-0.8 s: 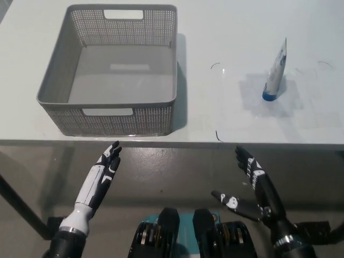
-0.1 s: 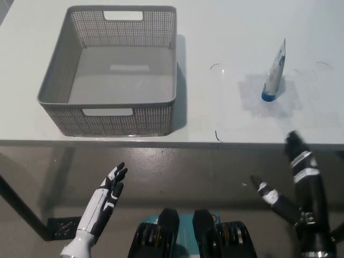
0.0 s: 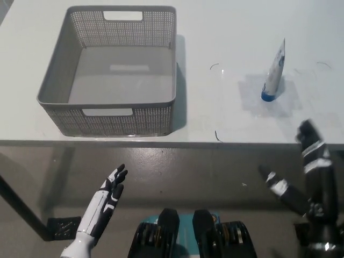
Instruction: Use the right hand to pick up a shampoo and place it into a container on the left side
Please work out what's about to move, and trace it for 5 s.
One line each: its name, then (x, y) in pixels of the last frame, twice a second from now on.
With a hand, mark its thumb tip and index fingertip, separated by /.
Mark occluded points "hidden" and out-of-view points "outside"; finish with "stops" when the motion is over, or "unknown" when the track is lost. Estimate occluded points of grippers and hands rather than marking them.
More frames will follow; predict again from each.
white shampoo tube with blue cap: (276, 74) (276, 74) (276, 74) (276, 74) (276, 74) (276, 74) (269, 74) (277, 81) (281, 49) (249, 19) (167, 6)
left robot hand: (121, 185)/(124, 164) (124, 189)/(126, 169) (123, 207)/(125, 187) (124, 207)/(125, 187) (124, 205)/(125, 184) (125, 205)/(126, 184) (125, 205)/(127, 184) (125, 203)/(127, 182) (126, 201)/(127, 180) (126, 198)/(127, 178) (127, 195)/(129, 174)
right robot hand: (261, 167)/(307, 121) (309, 95)/(343, 76) (291, 83)/(328, 59) (272, 66)/(298, 53) (271, 66)/(297, 54) (264, 66)/(288, 54) (251, 63)/(276, 56) (261, 82)/(263, 67) (263, 52)/(271, 29) (233, 20)/(242, 3) (153, 2)/(159, 0)

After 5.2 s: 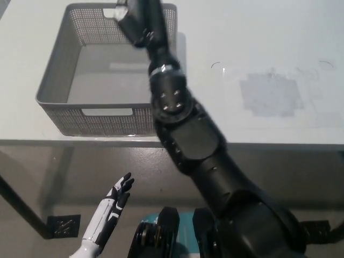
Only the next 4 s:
white shampoo tube with blue cap: (137, 9) (126, 52) (131, 85) (115, 85) (111, 86) stops
left robot hand: (128, 193)/(130, 173) (130, 193)/(132, 173) (130, 192)/(133, 173) (131, 191)/(134, 171) (131, 190)/(134, 171) (131, 191)/(134, 172) (128, 195)/(131, 175) (121, 203)/(122, 182) (118, 206)/(118, 185)
right robot hand: (119, 5)/(125, 0) (113, 49)/(112, 29) (106, 49)/(124, 23) (95, 39)/(127, 4) (116, 15)/(166, 0) (195, 65)/(244, 18) (252, 179)/(293, 136) (245, 212)/(279, 176) (240, 213)/(271, 178)

